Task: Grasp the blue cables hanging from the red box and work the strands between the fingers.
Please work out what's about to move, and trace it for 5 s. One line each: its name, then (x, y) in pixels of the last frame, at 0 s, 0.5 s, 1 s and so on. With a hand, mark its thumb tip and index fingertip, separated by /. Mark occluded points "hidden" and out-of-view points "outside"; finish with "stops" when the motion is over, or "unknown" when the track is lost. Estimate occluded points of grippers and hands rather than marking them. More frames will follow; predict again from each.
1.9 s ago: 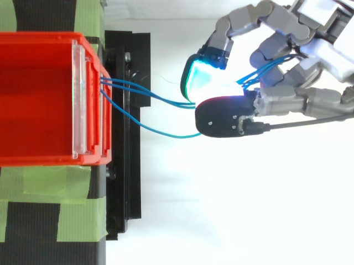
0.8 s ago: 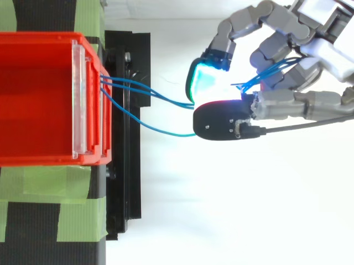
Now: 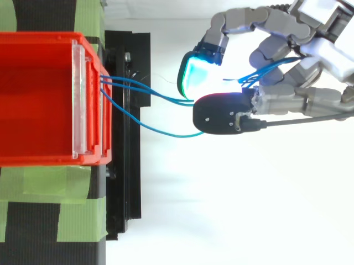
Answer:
blue cables: (192, 103) (192, 100) (192, 99) (192, 99) (192, 94) (191, 96) (192, 100) (192, 104) (192, 106) (191, 119) (191, 116)
robot hand: (196, 103)/(188, 99) (199, 114)/(187, 95) (199, 116)/(186, 92) (194, 105)/(184, 93) (192, 93)/(177, 88) (198, 55)/(177, 101) (198, 82)/(182, 101) (198, 108)/(187, 101) (197, 115)/(188, 101) (194, 134)/(185, 115) (194, 133)/(187, 111)

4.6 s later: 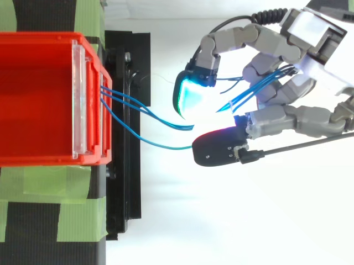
blue cables: (191, 123) (192, 114) (192, 106) (193, 99) (193, 93) (194, 88) (194, 89) (194, 91) (193, 100) (192, 89) (192, 85)
robot hand: (193, 139)/(185, 118) (194, 131)/(188, 109) (196, 123)/(191, 99) (195, 113)/(192, 91) (193, 102)/(191, 83) (191, 91)/(189, 76) (195, 100)/(183, 74) (196, 110)/(186, 76) (194, 120)/(188, 92) (189, 101)/(180, 81) (187, 95)/(177, 78)

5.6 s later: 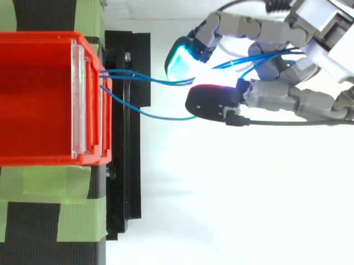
blue cables: (192, 83) (192, 81) (192, 83) (192, 86) (192, 86) (192, 88) (191, 86) (191, 85) (190, 85) (190, 96) (190, 97)
robot hand: (190, 89)/(171, 81) (189, 77)/(172, 84) (189, 82)/(173, 84) (188, 98)/(172, 79) (188, 99)/(173, 78) (189, 105)/(173, 75) (184, 102)/(168, 72) (179, 97)/(164, 74) (177, 97)/(163, 74) (182, 122)/(167, 84) (181, 115)/(167, 86)

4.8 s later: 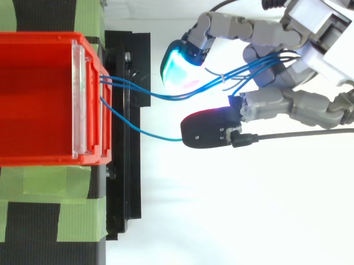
blue cables: (190, 97) (190, 97) (190, 97) (190, 113) (189, 122) stops
robot hand: (181, 120)/(167, 86) (180, 107)/(167, 87) (178, 101)/(165, 92) (176, 116)/(157, 111) (176, 128)/(153, 123) (177, 136)/(152, 123) (178, 145)/(150, 123) (178, 131)/(153, 122) (177, 127)/(153, 122) (177, 129)/(153, 122) (177, 131)/(152, 123)

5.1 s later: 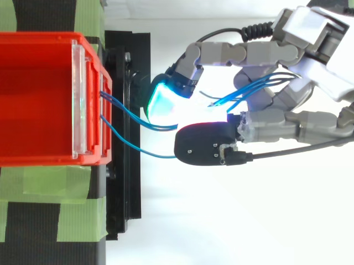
blue cables: (189, 120) (189, 120) (189, 119) (189, 120) (189, 122) (189, 117) (189, 115) (189, 117) (190, 111) (191, 102) (191, 99)
robot hand: (176, 131)/(152, 123) (176, 131)/(153, 123) (176, 130)/(154, 122) (176, 132)/(156, 122) (178, 141)/(160, 123) (177, 131)/(156, 119) (180, 100)/(160, 133) (180, 125)/(161, 137) (183, 129)/(163, 120) (187, 124)/(164, 99) (190, 123)/(165, 86)

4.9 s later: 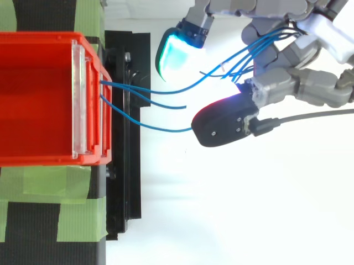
blue cables: (191, 96) (191, 110) (190, 123) (188, 136) (188, 145) (189, 140) (189, 137) (189, 135) (189, 138) (189, 143) (189, 147)
robot hand: (191, 120)/(165, 82) (186, 138)/(165, 102) (183, 155)/(163, 117) (182, 172)/(160, 134) (178, 173)/(159, 148) (178, 157)/(156, 141) (179, 149)/(150, 141) (181, 140)/(145, 140) (182, 152)/(148, 142) (182, 169)/(153, 145) (180, 172)/(159, 151)

